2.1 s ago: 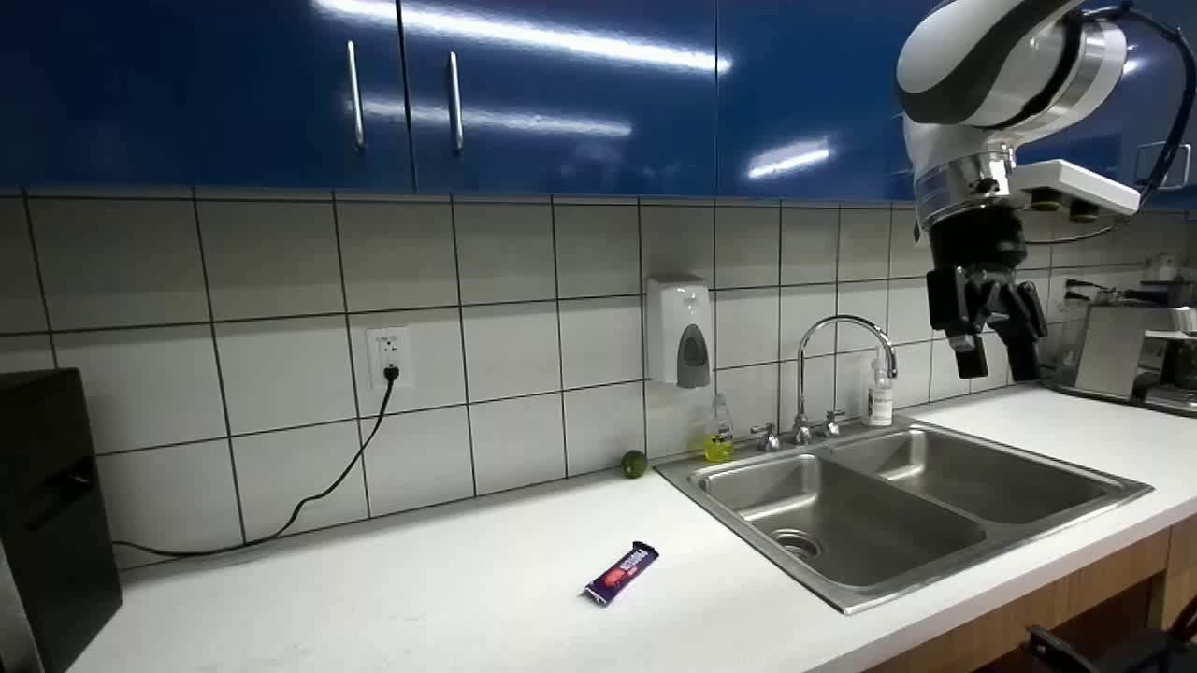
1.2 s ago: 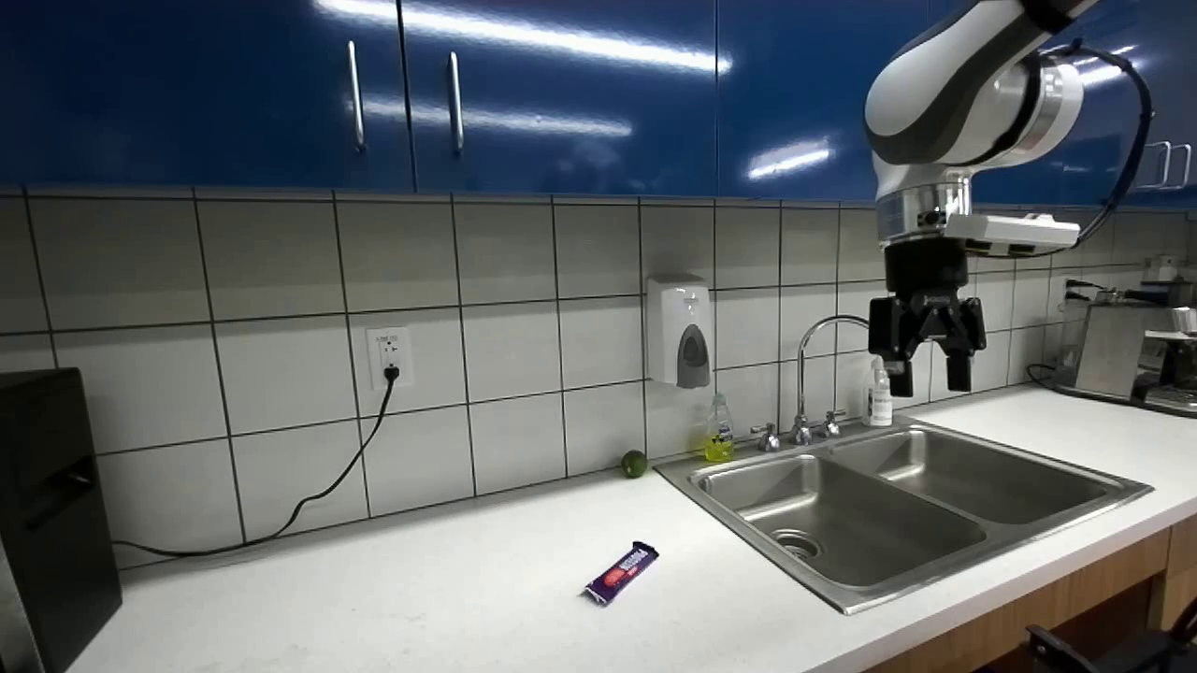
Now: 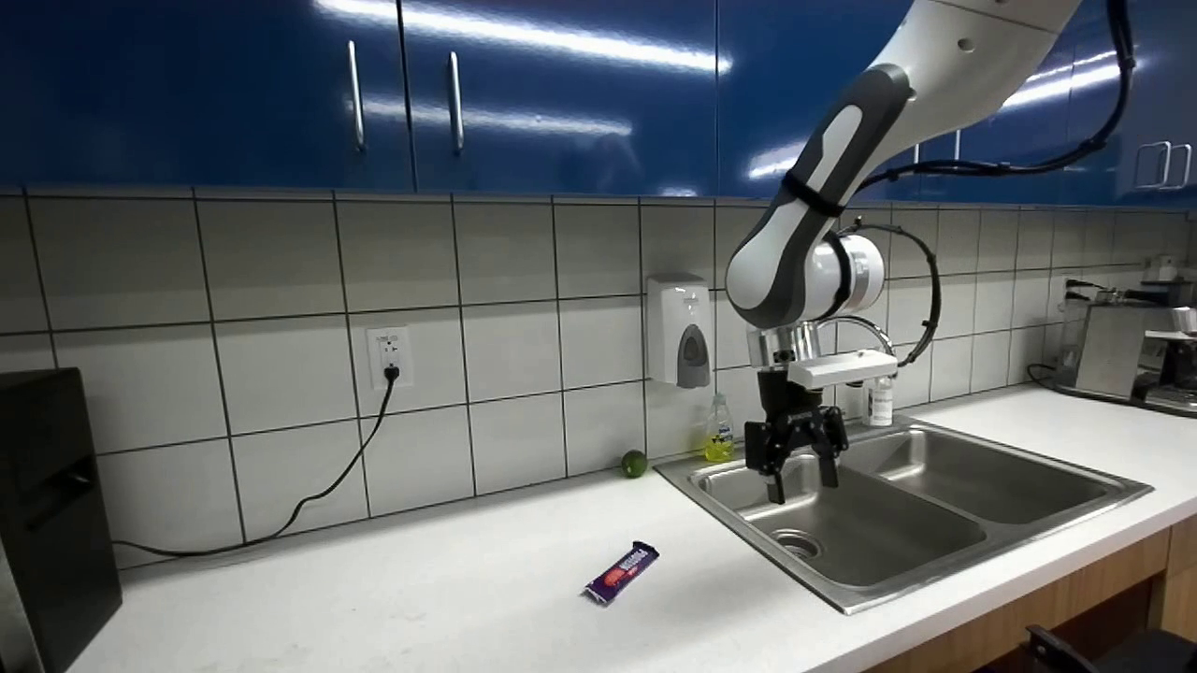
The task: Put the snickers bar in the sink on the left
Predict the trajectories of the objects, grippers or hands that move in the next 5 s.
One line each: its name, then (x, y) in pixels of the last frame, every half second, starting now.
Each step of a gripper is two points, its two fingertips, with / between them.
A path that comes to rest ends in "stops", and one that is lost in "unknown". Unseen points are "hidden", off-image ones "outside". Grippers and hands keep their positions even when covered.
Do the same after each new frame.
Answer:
gripper: (828, 485)/(782, 501) (786, 509)/(743, 528) (757, 527)/(716, 549) (749, 530)/(708, 552) (745, 523)/(705, 545) (731, 521)/(694, 545) (700, 530)/(664, 556) (679, 541)/(642, 568) stops

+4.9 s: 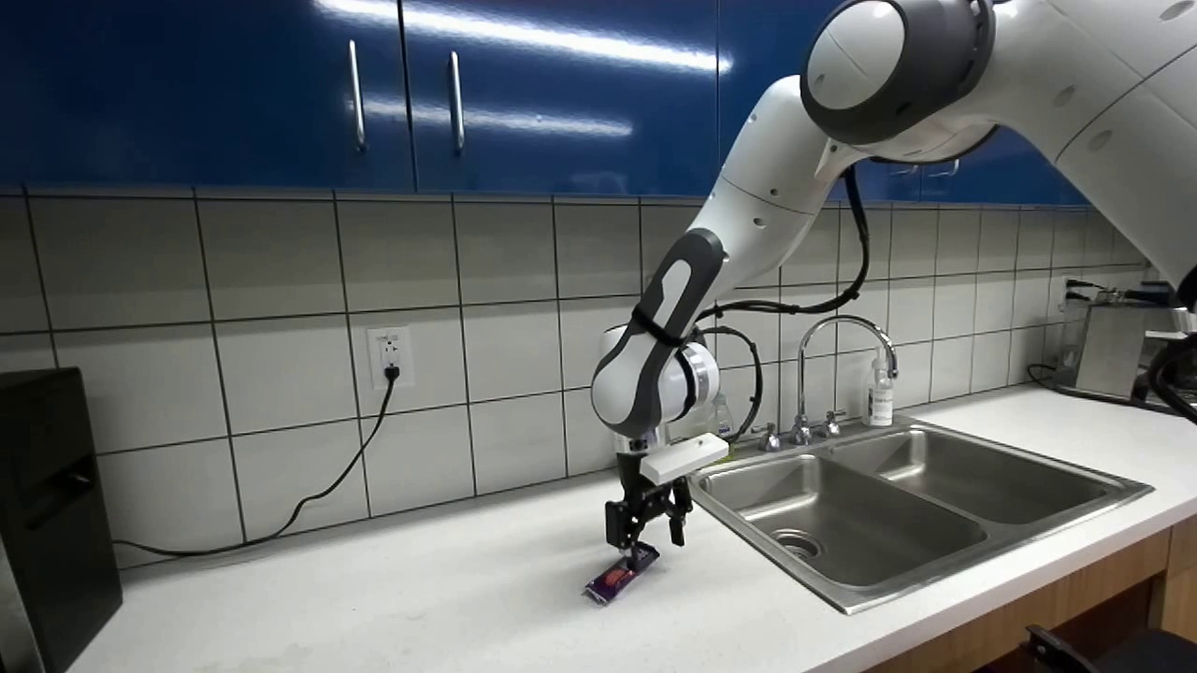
gripper: (675, 543)/(637, 568) (669, 540)/(623, 559) (664, 540)/(613, 553) (662, 538)/(608, 546) (664, 546)/(608, 550) (667, 549)/(612, 550) (666, 554)/(611, 552) (661, 558)/(606, 554) (653, 561)/(599, 557) (648, 564)/(595, 559) (640, 568)/(600, 564)

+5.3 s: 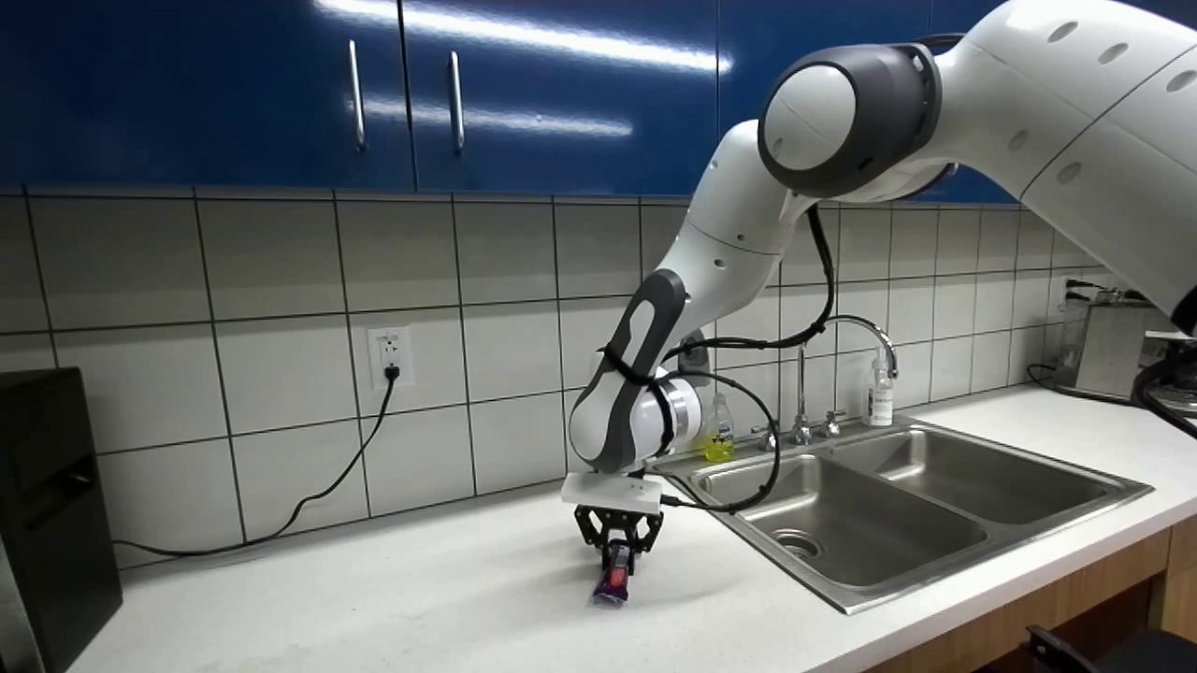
purple candy bar: (615, 570) (615, 568) (612, 550) (625, 536) (669, 523) (725, 509) (767, 499) (801, 493) (819, 491) (824, 498) (821, 512)
gripper: (632, 569)/(607, 566) (630, 567)/(608, 565) (625, 546)/(602, 544) (636, 537)/(613, 534) (682, 523)/(660, 520) (739, 512)/(716, 508) (780, 501)/(756, 497) (811, 497)/(788, 494) (828, 492)/(805, 492) (831, 491)/(810, 492) (831, 506)/(810, 507)

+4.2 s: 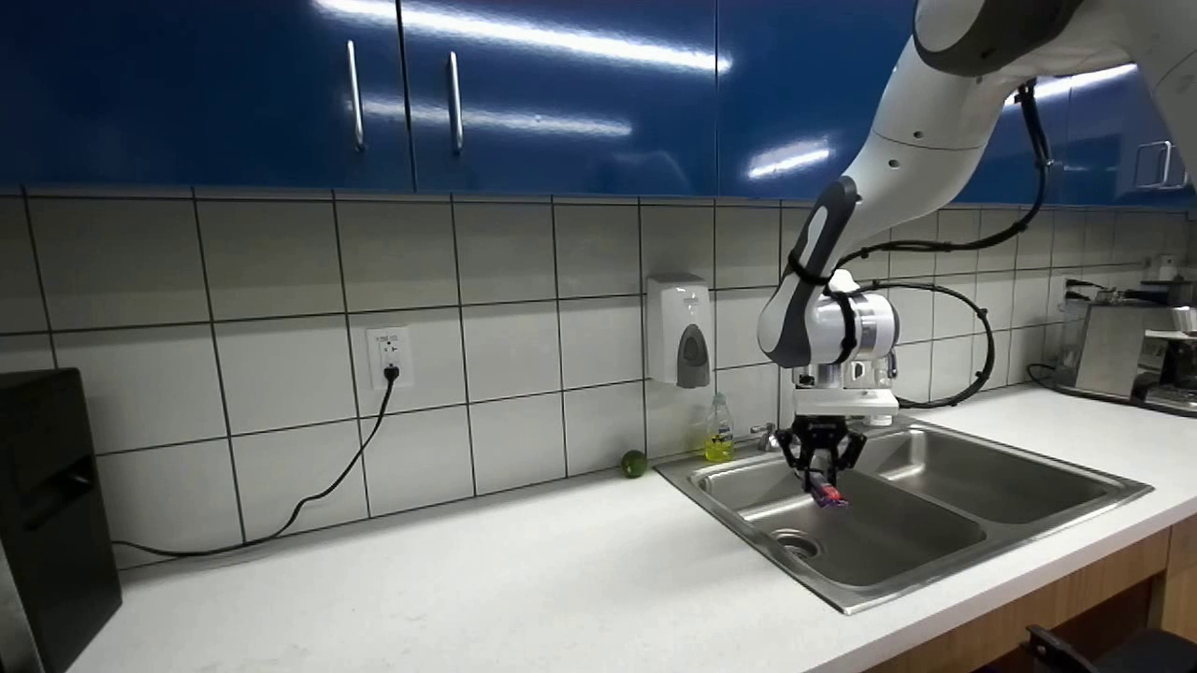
purple candy bar: (825, 490) (823, 504) (821, 518) (818, 532) (815, 548) (811, 563) hidden hidden hidden hidden hidden
gripper: (830, 490)/(808, 490) (831, 497)/(810, 498) (830, 513)/(810, 514) (826, 534)/(806, 536) (825, 558)/(806, 560) (822, 572)/(803, 575) (823, 573)/(794, 578) (818, 544)/(773, 549) (821, 513)/(775, 517) (824, 487)/(774, 490) (808, 493)/(758, 501)

